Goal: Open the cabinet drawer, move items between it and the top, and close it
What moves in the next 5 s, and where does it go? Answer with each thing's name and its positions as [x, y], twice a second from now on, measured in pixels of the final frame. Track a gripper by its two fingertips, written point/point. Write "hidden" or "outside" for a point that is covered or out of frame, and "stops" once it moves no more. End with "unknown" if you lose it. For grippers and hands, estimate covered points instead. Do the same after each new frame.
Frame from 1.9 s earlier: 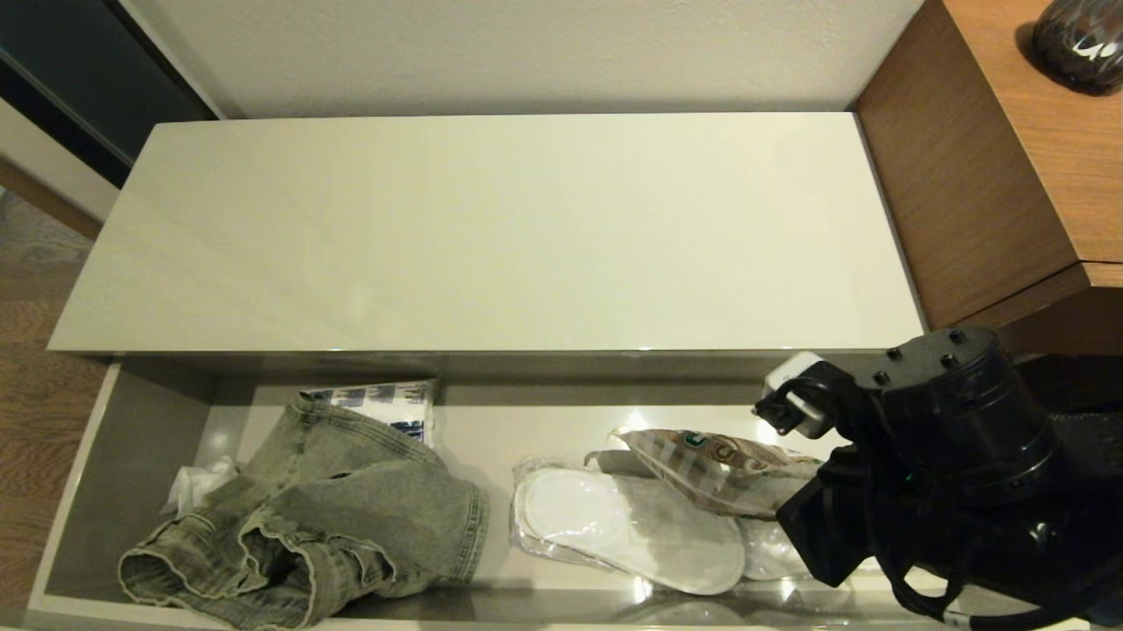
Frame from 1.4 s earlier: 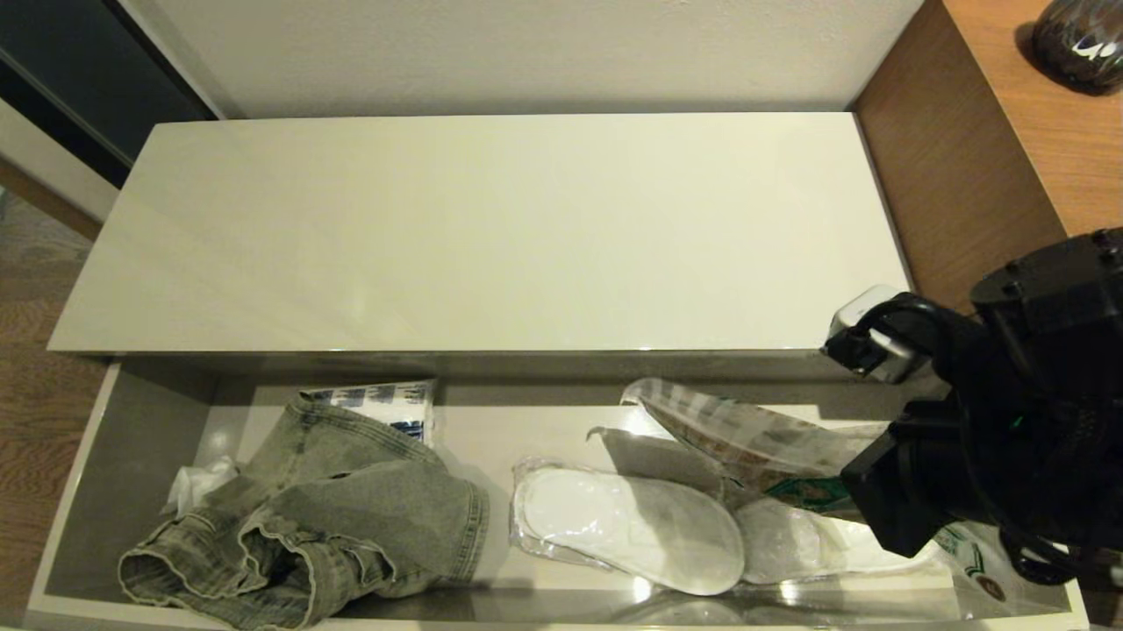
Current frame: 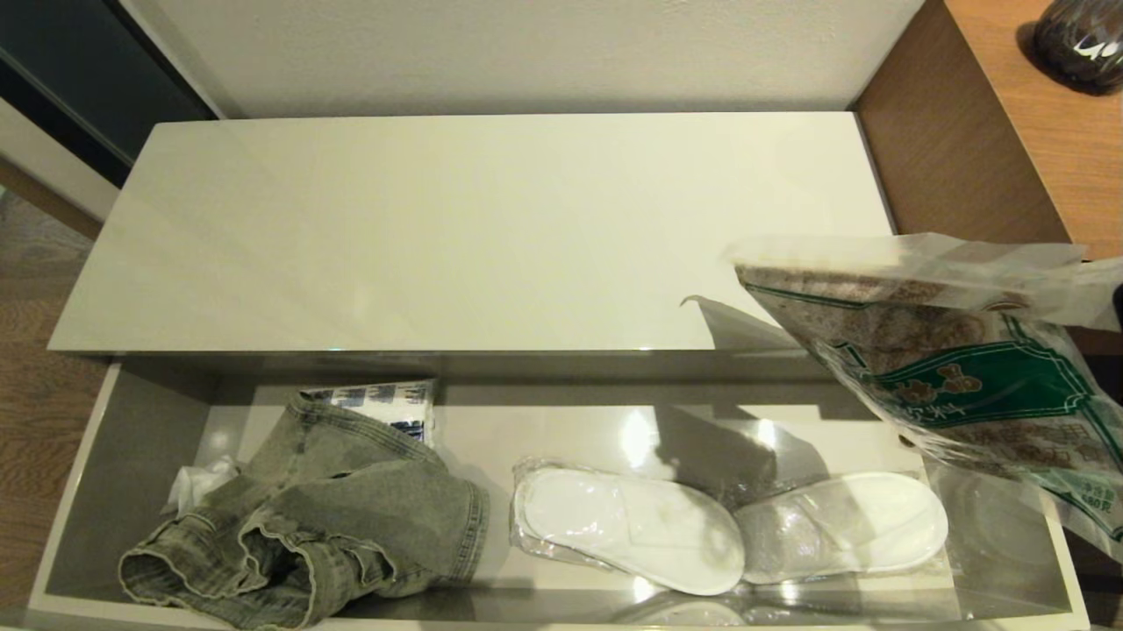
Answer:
green-labeled drink powder bag: [956, 361] [955, 354] [943, 329] [940, 300] [934, 286] [928, 287] [927, 287] [928, 287] [943, 285] [956, 280] [955, 286]
right gripper: [1027, 301]/[1028, 286] [1006, 265]/[1008, 251] [980, 199]/[984, 188] [979, 153]/[982, 142] [966, 160]/[968, 147] [942, 184]/[945, 170] [935, 192]/[938, 178] [938, 190]/[941, 176] [949, 178]/[952, 164] [965, 160]/[968, 146] [1017, 150]/[1023, 137]

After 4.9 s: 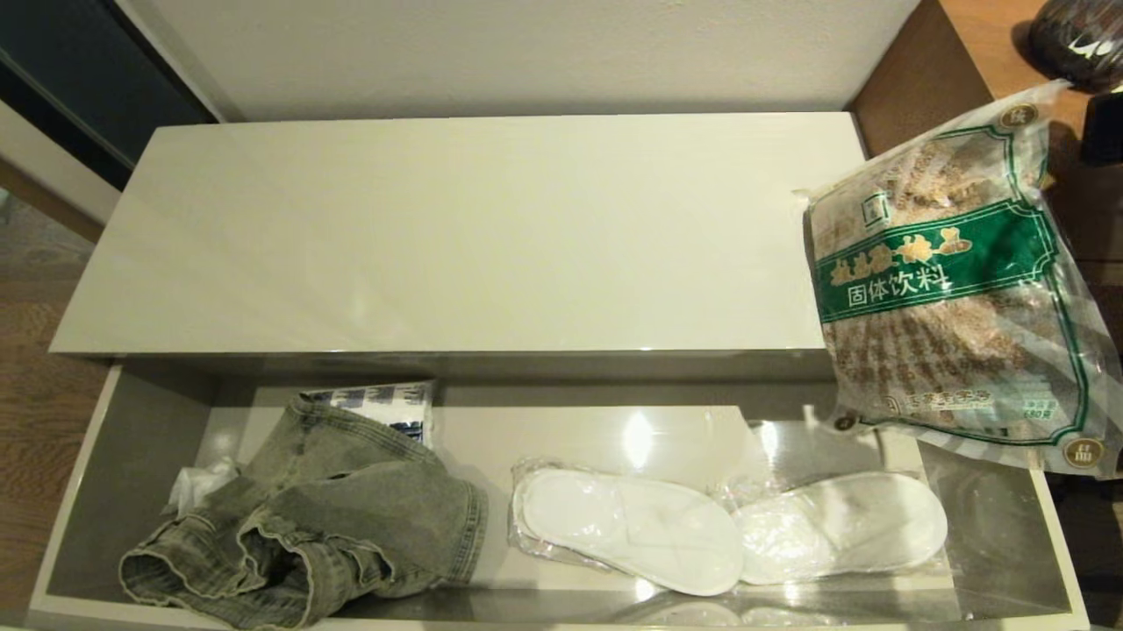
green-labeled drink powder bag: [955, 286] [956, 286] [958, 287] [957, 286] [956, 286] [956, 286] [956, 286] [954, 289] [961, 266] [978, 228] [997, 195]
right gripper: [1016, 149]/[1019, 135] [1019, 153]/[1033, 142] outside outside [1060, 172]/[1097, 200] [967, 183]/[998, 207] [935, 191]/[965, 213] [940, 199]/[957, 211] [938, 188]/[948, 188] [938, 162]/[947, 153] [960, 127]/[969, 118]

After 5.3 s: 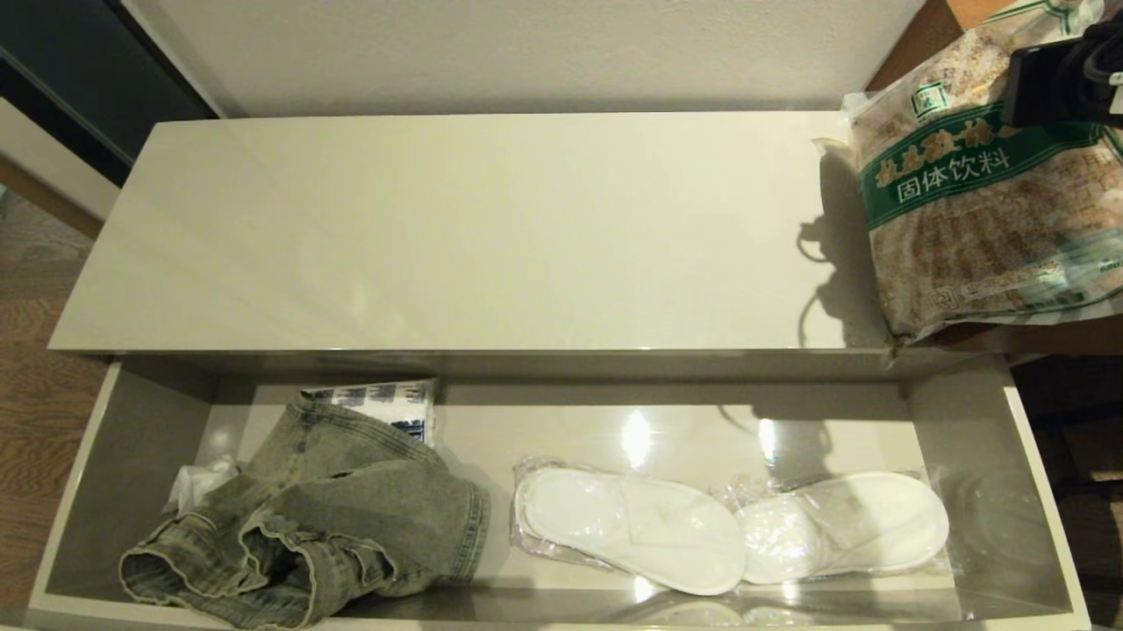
green-labeled drink powder bag: [1004, 175] [998, 185] [991, 195] [990, 199] [988, 204] stops
right gripper: [976, 103]/[984, 95] [961, 123]/[969, 114] [946, 142]/[955, 133] [973, 134]/[982, 125] [997, 120]/[1007, 123] [1015, 69]/[1032, 106] outside outside outside [1016, 228]/[1042, 251] [1014, 238]/[1036, 258]

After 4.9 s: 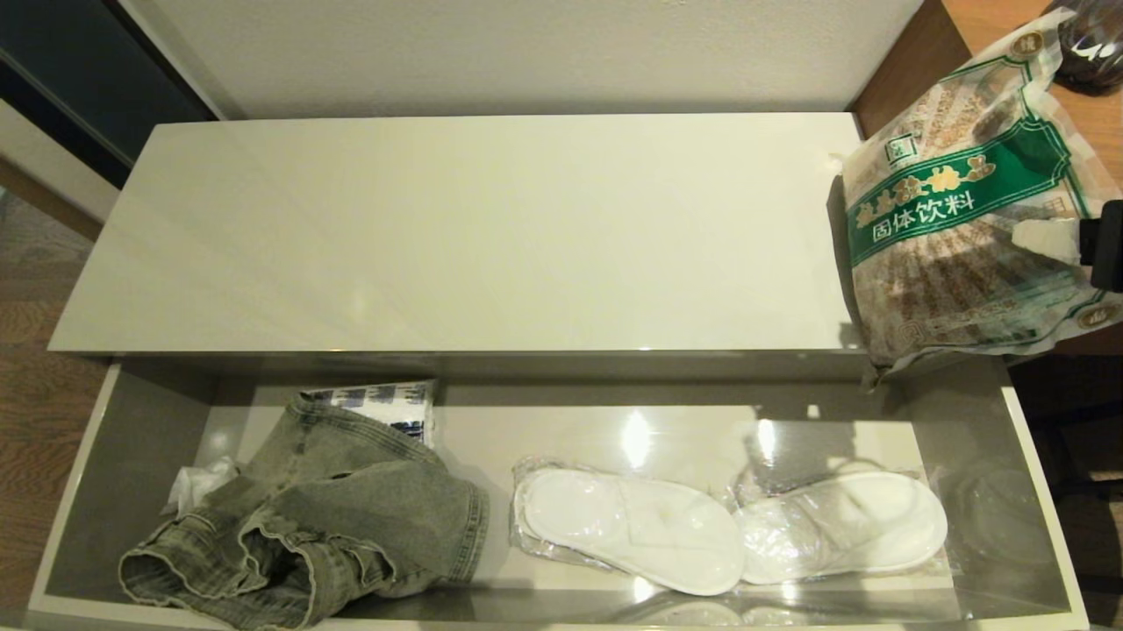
green-labeled drink powder bag: [984, 207] [982, 201] [974, 188] [960, 173] [946, 158] stops
right gripper: [1012, 235]/[1037, 258] [1021, 221]/[1035, 235] [1022, 186]/[1030, 198] [1008, 163]/[1016, 176] [993, 141]/[1002, 153] [1034, 149]/[1047, 172] outside outside outside outside outside

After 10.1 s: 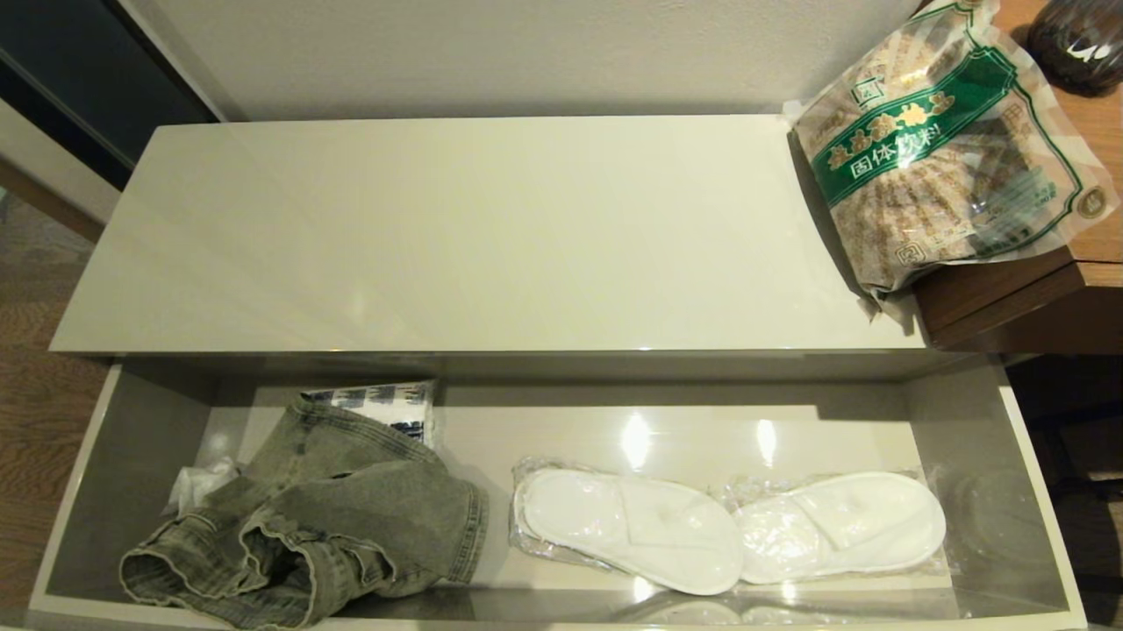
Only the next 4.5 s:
glossy cabinet drawer: [561, 498] [561, 498] [561, 498] [561, 498] [561, 498] [561, 493] [561, 483] [561, 472] [561, 455] [561, 454]
left gripper: outside outside outside outside outside outside outside [247, 622]/[246, 629] [259, 595]/[257, 605] [280, 584]/[278, 595]

